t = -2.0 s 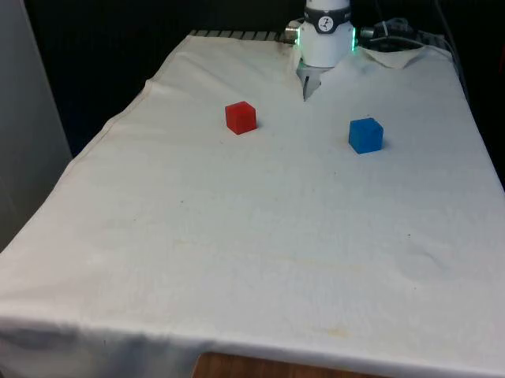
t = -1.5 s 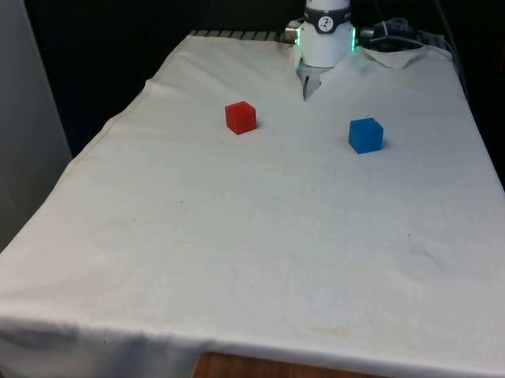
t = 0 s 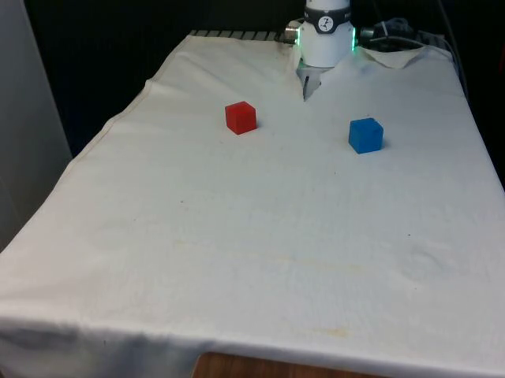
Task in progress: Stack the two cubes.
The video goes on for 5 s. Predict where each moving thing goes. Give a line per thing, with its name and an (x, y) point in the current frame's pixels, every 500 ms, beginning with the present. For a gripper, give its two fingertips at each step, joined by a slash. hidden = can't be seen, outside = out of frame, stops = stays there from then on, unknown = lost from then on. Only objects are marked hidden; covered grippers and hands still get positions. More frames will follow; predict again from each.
black robot gripper: outside outside outside outside outside outside outside (294, 14)/(344, 9) (289, 32)/(338, 28) (288, 50)/(334, 43) (282, 67)/(325, 57)

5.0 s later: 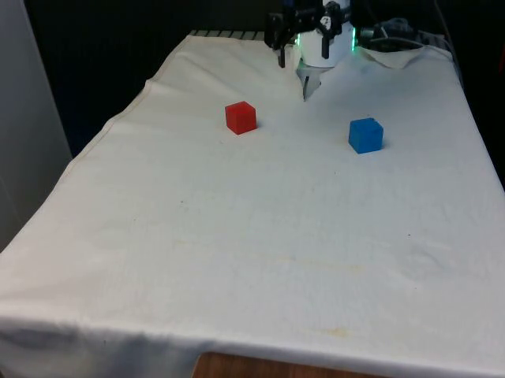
black robot gripper: (282, 67)/(325, 57) (272, 71)/(314, 61) (265, 72)/(307, 61) (250, 80)/(291, 69) (246, 82)/(287, 72) (235, 90)/(276, 80) (232, 94)/(272, 84) (225, 101)/(265, 94) (220, 107)/(260, 102) (217, 112)/(257, 106) (218, 118)/(258, 110)

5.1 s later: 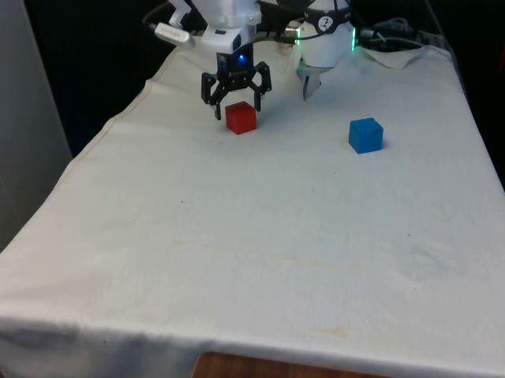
red cube: (241, 117) (241, 117) (241, 117) (241, 117) (241, 117) (242, 111) (246, 100) (256, 91) (275, 85) (293, 81) (306, 80)
black robot gripper: (219, 119)/(258, 110) (219, 119)/(259, 109) (220, 117)/(259, 109) (222, 118)/(258, 110) (228, 120)/(252, 111) (228, 113)/(253, 104) (231, 102)/(257, 91) (241, 94)/(267, 82) (259, 88)/(285, 76) (276, 84)/(302, 71) (290, 84)/(315, 70)

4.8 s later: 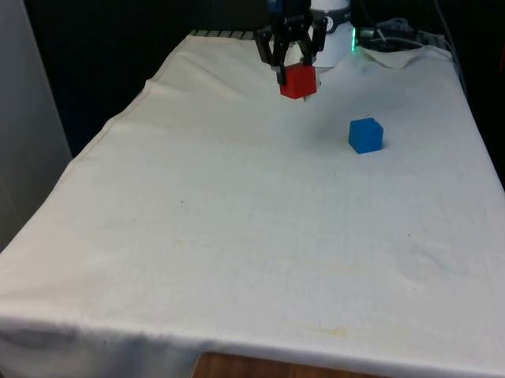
red cube: (298, 81) (317, 80) (337, 77) (355, 77) (371, 80) (383, 95) (382, 108) (379, 114) stops
black robot gripper: (282, 84)/(308, 71) (301, 83)/(327, 69) (322, 82)/(346, 68) (340, 82)/(365, 68) (356, 84)/(381, 70) (368, 99)/(392, 85) (368, 112)/(392, 98) (363, 117)/(388, 104) (355, 117)/(391, 104) (361, 102)/(401, 90) (366, 89)/(407, 78)

